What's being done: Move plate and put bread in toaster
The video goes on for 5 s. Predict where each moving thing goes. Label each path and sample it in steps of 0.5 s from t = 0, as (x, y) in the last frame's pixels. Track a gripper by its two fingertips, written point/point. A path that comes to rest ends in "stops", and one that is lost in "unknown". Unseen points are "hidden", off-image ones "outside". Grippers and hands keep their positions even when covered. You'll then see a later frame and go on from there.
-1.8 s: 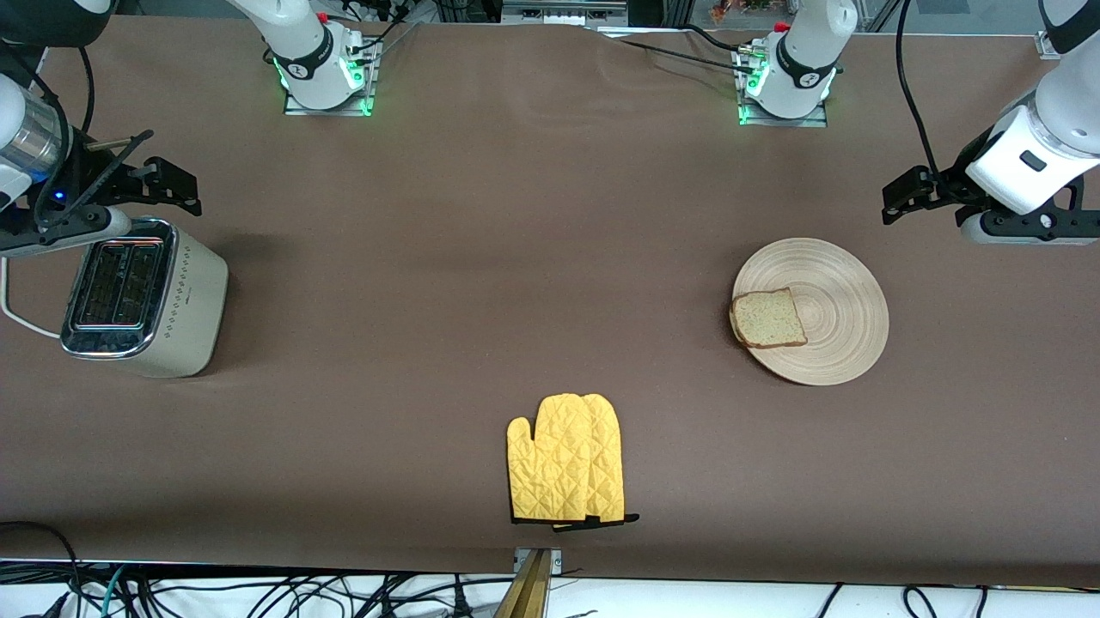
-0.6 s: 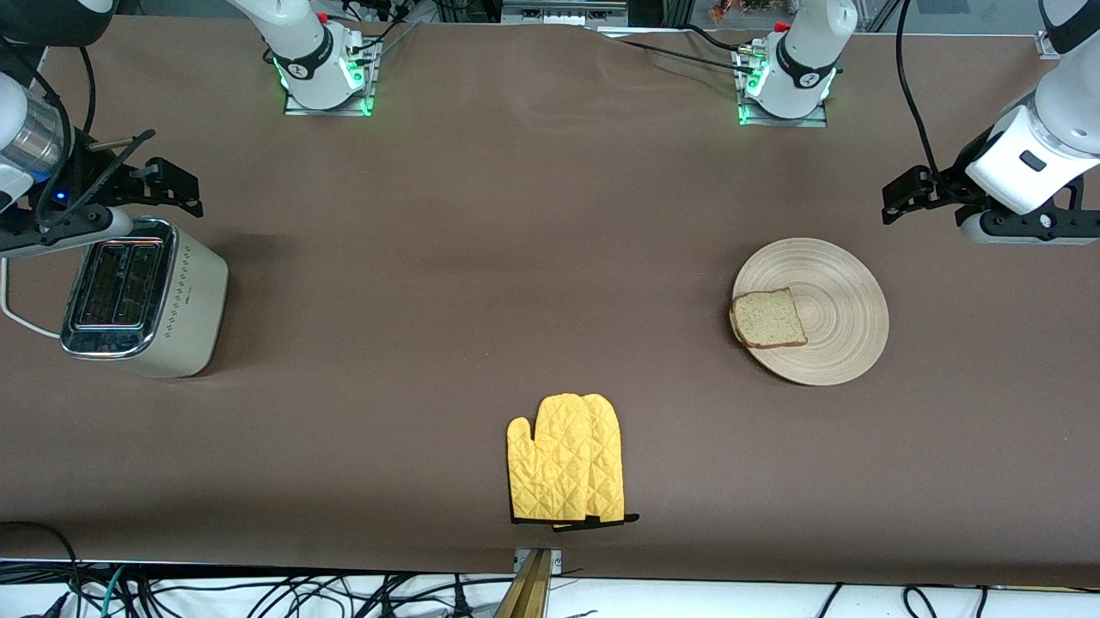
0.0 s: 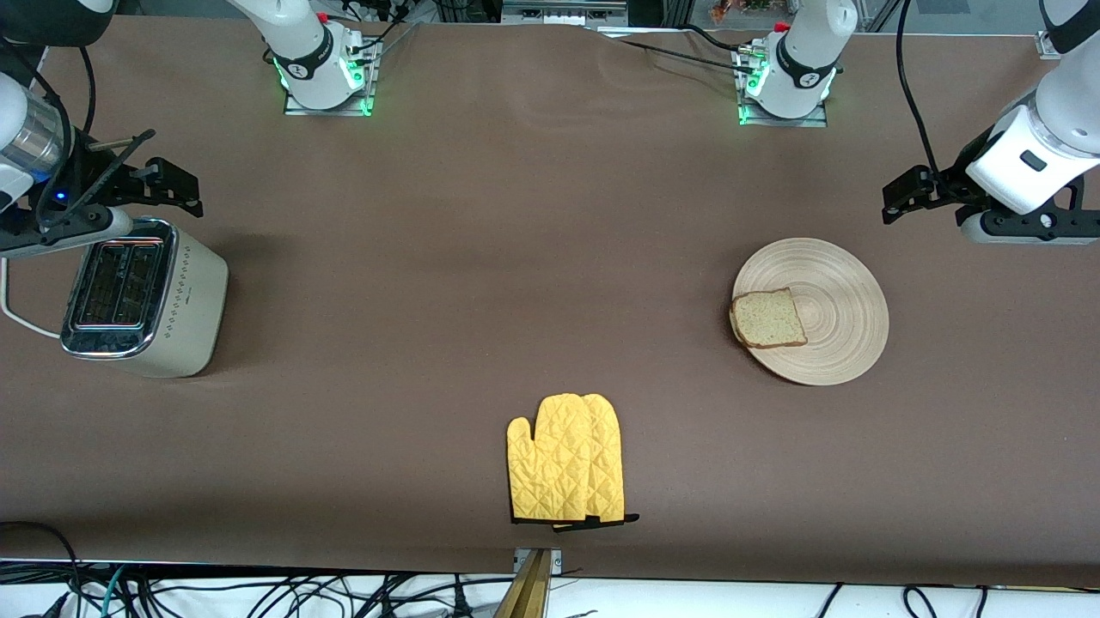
robot's left gripper: (887, 217)/(954, 218) (888, 216)/(955, 218) (888, 216)/(955, 217) (887, 216)/(954, 217) (886, 216)/(953, 217) (892, 222)/(957, 223) (930, 249)/(970, 259) (916, 280)/(930, 294) (912, 295)/(917, 310) (879, 304)/(881, 315) (864, 308)/(865, 312)

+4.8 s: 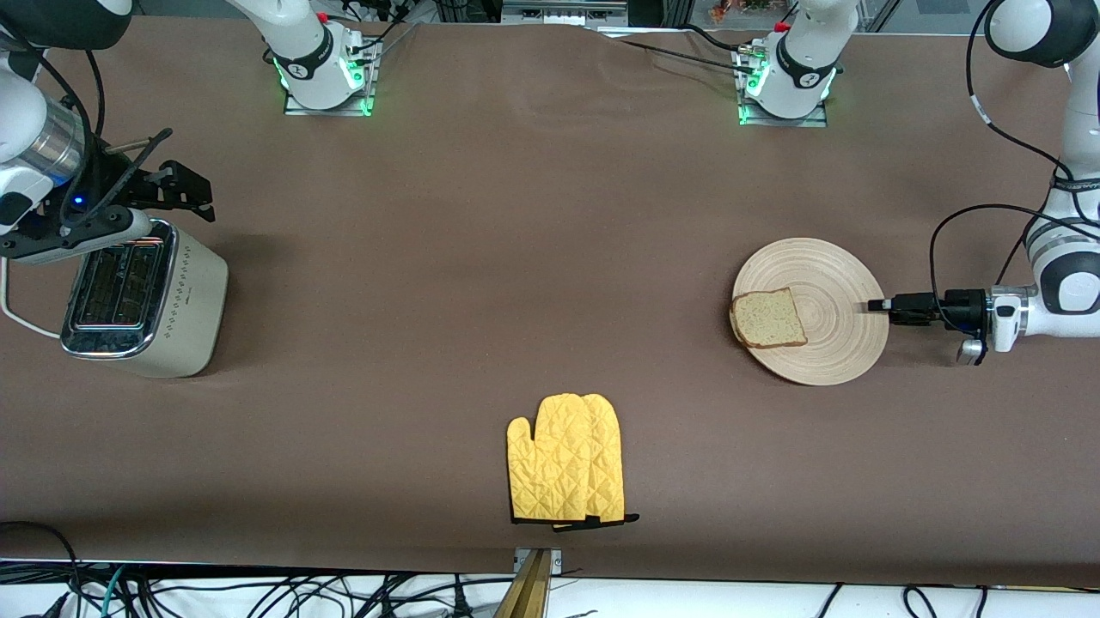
round wooden plate: (809, 311) (790, 312) (770, 314) (679, 300) (583, 298) (555, 302) stops
slice of bread: (768, 318) (746, 318) (724, 319) (631, 297) (535, 295) (511, 302) stops
robot's left gripper: (870, 305)/(872, 313) (863, 309)/(863, 310) (841, 316)/(841, 318) (731, 308)/(731, 310) (635, 312)/(636, 314) (612, 312)/(614, 313) (611, 312)/(616, 317) (670, 324)/(688, 346) (734, 318)/(770, 346) (795, 291)/(851, 314) (898, 219)/(967, 225)
robot's right gripper: (142, 234)/(209, 217) (143, 235)/(209, 217) (152, 237)/(217, 218) (147, 237)/(212, 219) (157, 237)/(221, 218) (162, 239)/(226, 219) (207, 261)/(268, 248) (385, 293)/(436, 287) (426, 306)/(472, 305) (442, 309)/(485, 311) (454, 308)/(484, 311)

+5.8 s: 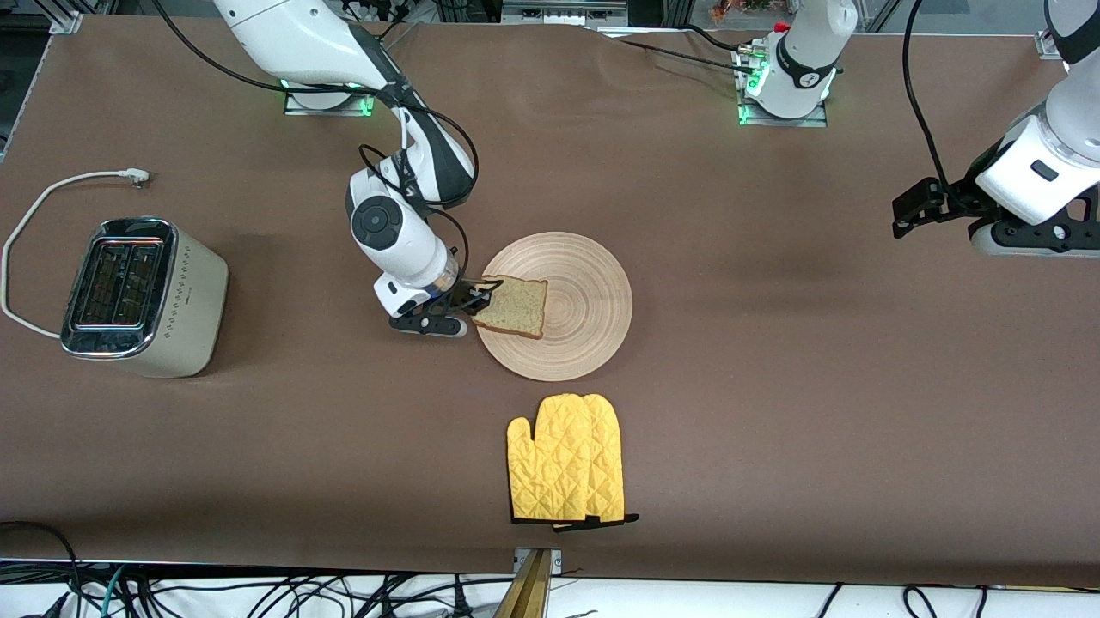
slice of bread: (511, 306) (497, 303) (470, 296) (365, 289) (194, 283) (123, 272) (88, 265) (95, 277) (102, 288) (109, 294) (126, 293)
robot's right gripper: (472, 310)/(473, 310) (476, 307)/(477, 307) (445, 287)/(446, 287) (337, 282)/(338, 282) (149, 285)/(150, 285) (47, 265)/(48, 265) (36, 265)/(37, 265) (38, 268)/(40, 268) (48, 280)/(49, 280) (57, 292)/(58, 292) (67, 298)/(92, 298)

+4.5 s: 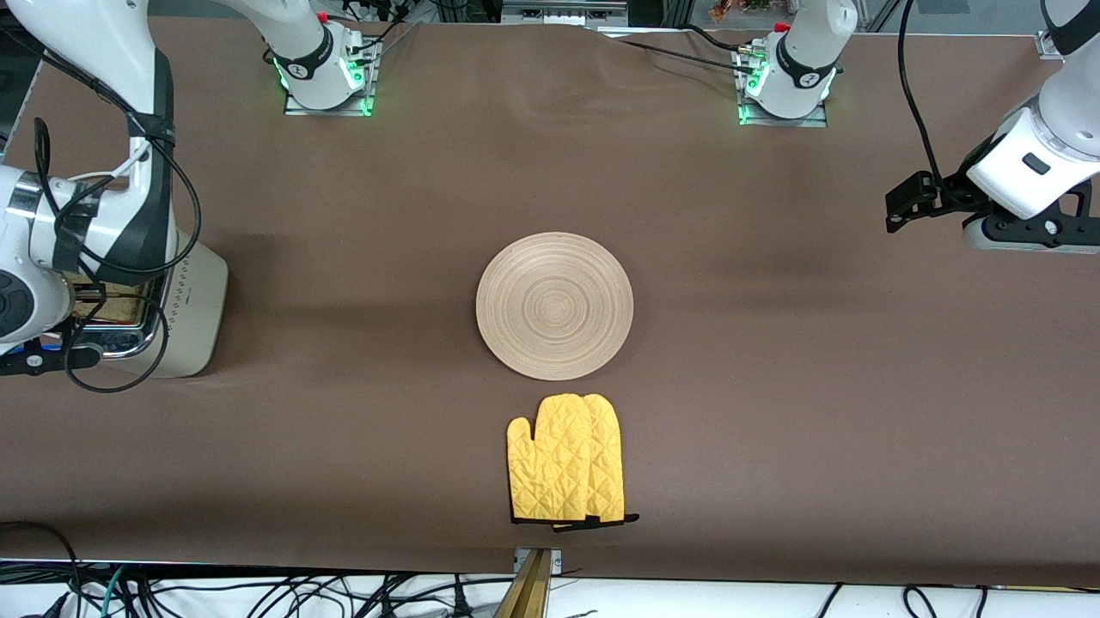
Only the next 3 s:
slice of bread: (108, 294) (126, 293) stops
robot's right gripper: (57, 292)/(58, 292) (67, 298)/(91, 298) (61, 303)/(134, 303) (105, 297)/(176, 291) (158, 266)/(223, 252) (173, 263)/(236, 247) (142, 225)/(209, 210)

